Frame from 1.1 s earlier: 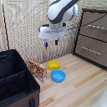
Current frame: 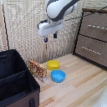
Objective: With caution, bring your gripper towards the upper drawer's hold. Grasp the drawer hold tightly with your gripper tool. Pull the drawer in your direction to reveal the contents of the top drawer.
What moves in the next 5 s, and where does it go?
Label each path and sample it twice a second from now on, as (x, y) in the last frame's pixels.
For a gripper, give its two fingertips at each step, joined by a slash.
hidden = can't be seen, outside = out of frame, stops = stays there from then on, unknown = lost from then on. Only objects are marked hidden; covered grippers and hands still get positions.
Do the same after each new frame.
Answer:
gripper: (55, 38)/(47, 41) (56, 35)/(48, 39) (58, 34)/(50, 39) (59, 32)/(52, 38) (61, 28)/(54, 36) (63, 26)/(58, 35) (71, 21)/(66, 31) (77, 21)/(73, 32) (85, 18)/(81, 29) (95, 18)/(91, 28) (103, 19)/(98, 30)

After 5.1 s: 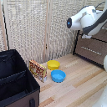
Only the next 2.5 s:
brown fabric drawer with silver handle: (98, 27) (98, 27) (97, 28) (95, 29) (92, 31) (90, 33)
gripper: (104, 20)/(99, 30) (105, 23)/(101, 32) (104, 26)/(103, 29) (98, 29)/(97, 30) (87, 33)/(87, 35) (86, 34)/(85, 36)

